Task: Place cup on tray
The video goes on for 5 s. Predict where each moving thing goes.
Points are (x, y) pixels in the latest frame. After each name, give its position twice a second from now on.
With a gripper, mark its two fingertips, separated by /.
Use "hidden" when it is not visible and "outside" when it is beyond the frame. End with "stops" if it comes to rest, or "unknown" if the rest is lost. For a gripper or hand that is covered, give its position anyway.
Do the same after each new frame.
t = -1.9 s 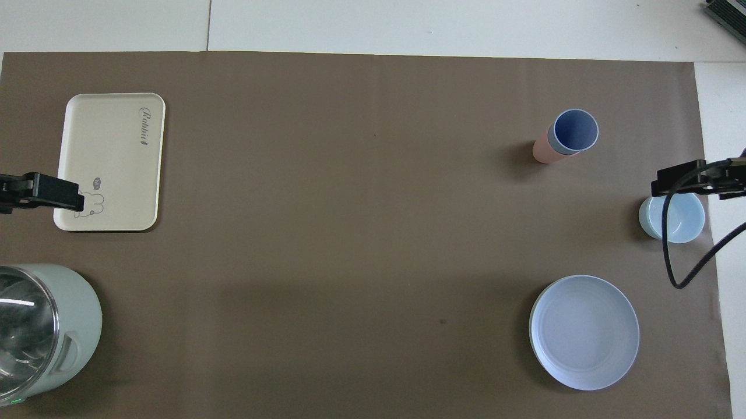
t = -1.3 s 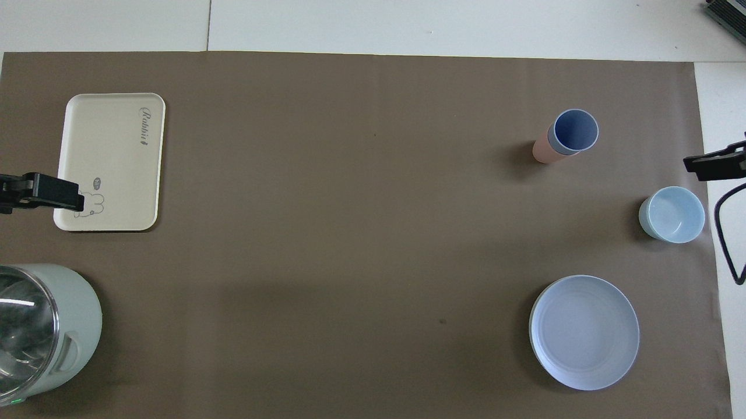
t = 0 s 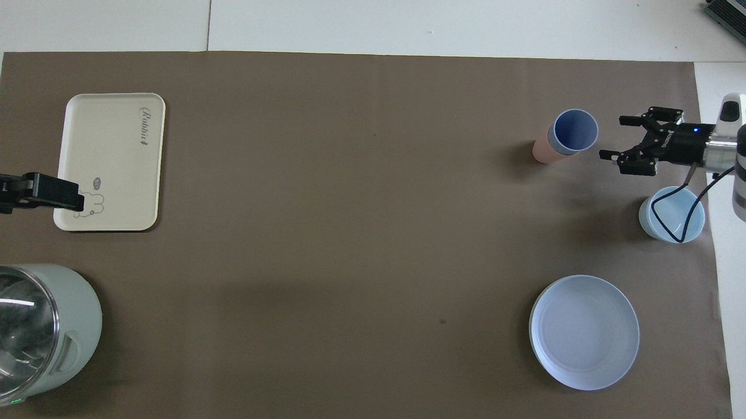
blue ribbed cup: (567, 136) (566, 136) (565, 135) (564, 135) (563, 134) (564, 127) (565, 109) (531, 70) (501, 73) (451, 88) (415, 113)
pink cup: (557, 142) (556, 142) (555, 141) (555, 141) (553, 139) (553, 134) (554, 119) (523, 85) (499, 88) (452, 104) (418, 126)
robot's left gripper: (76, 203)/(8, 206) (76, 203)/(8, 206) (76, 203)/(8, 206) (76, 203)/(8, 206) (76, 203)/(8, 206) (76, 203)/(8, 206) (80, 203)/(13, 206) (81, 194)/(14, 198) (130, 157)/(81, 177) (245, 78)/(208, 115) (345, 60)/(316, 98)
robot's right gripper: (619, 120)/(601, 151) (589, 129)/(573, 159) (570, 128)/(554, 158) (565, 131)/(549, 161) (555, 128)/(538, 158) (556, 126)/(540, 150) (564, 104)/(545, 127) (528, 82)/(500, 100) (510, 90)/(476, 106) (472, 103)/(435, 120) (442, 127)/(405, 143)

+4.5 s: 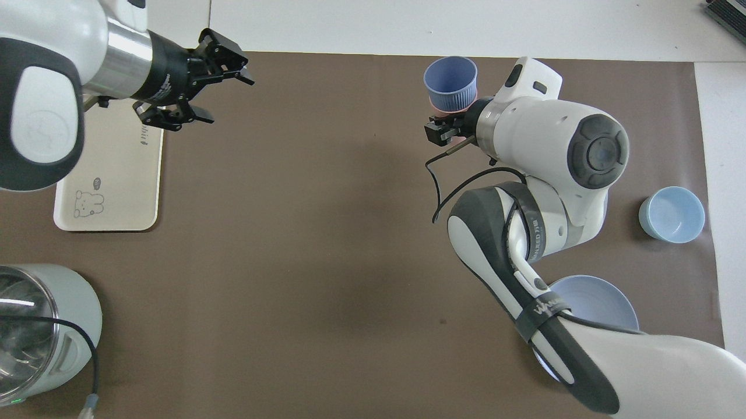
blue ribbed cup: (451, 88) (415, 113) (409, 120) (409, 120) (399, 113) (328, 78) (140, 55) (29, 119) (59, 149) (66, 165) (73, 163)
pink cup: (452, 104) (418, 126) (414, 131) (414, 132) (414, 132) (417, 129) (448, 104) (505, 76) (554, 88) (561, 106) (559, 116)
robot's left gripper: (245, 78)/(208, 115) (345, 60)/(316, 98) (387, 83)/(360, 112) (400, 113)/(387, 124) (390, 121)/(386, 124) (302, 77)/(299, 81) (96, 49)/(93, 52) outside (33, 148)/(30, 149) (39, 134)/(12, 143) (25, 117)/outside
robot's right gripper: (472, 103)/(435, 120) (442, 127)/(405, 143) (440, 131)/(403, 148) (440, 132)/(403, 149) (440, 132)/(403, 150) (441, 131)/(405, 148) (475, 104)/(435, 118) (518, 78)/(483, 91) (560, 83)/(534, 97) (563, 98)/(541, 118) (562, 109)/(540, 130)

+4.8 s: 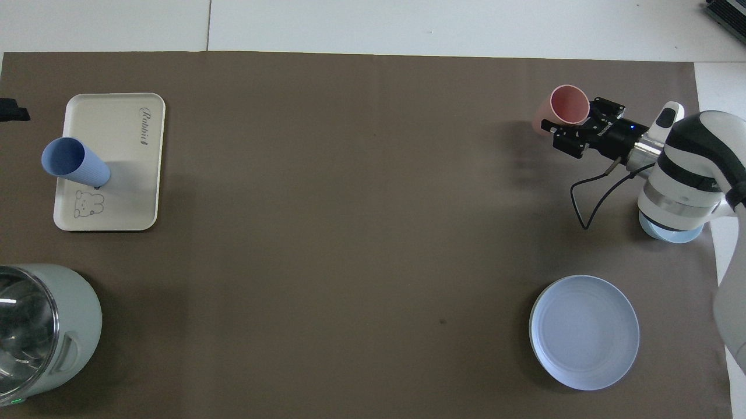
pink cup: (562, 112) (555, 122) (553, 129) (552, 135) stops
robot's left gripper: (20, 114)/outside (66, 122)/(5, 129) (87, 154)/(19, 158) (87, 174)/(20, 178) (88, 170)/(23, 176) (85, 163)/(19, 168) (80, 161)/(14, 167) (81, 162)/(15, 168) (86, 163)/(20, 168) (86, 167)/(21, 169) (77, 172)/(12, 173)
robot's right gripper: (565, 102)/(542, 122) (559, 114)/(537, 136) (556, 118)/(534, 141) (555, 127)/(533, 149) (563, 116)/(535, 141) (567, 106)/(535, 132) (562, 101)/(528, 127) (582, 97)/(542, 120) (617, 135)/(568, 143) (689, 185)/(631, 182) (718, 193)/(654, 185)

